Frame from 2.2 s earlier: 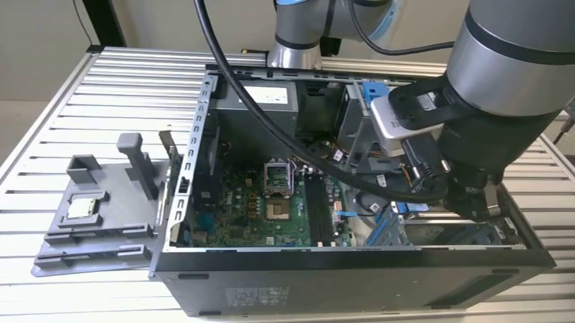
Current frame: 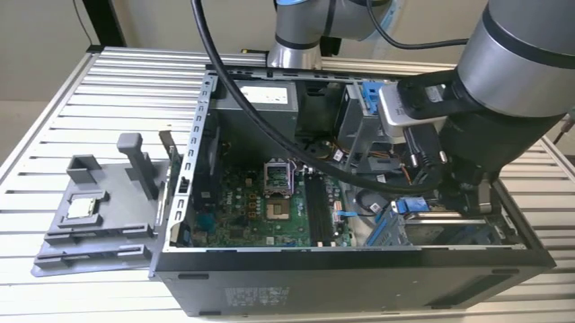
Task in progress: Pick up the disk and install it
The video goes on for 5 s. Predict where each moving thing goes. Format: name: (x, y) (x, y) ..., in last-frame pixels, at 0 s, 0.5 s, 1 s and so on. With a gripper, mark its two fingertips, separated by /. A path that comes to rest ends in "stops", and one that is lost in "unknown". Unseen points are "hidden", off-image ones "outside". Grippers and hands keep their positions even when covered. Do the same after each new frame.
gripper: (437, 191)/(437, 191) (437, 191)/(437, 191) (443, 192)/(443, 192) stops

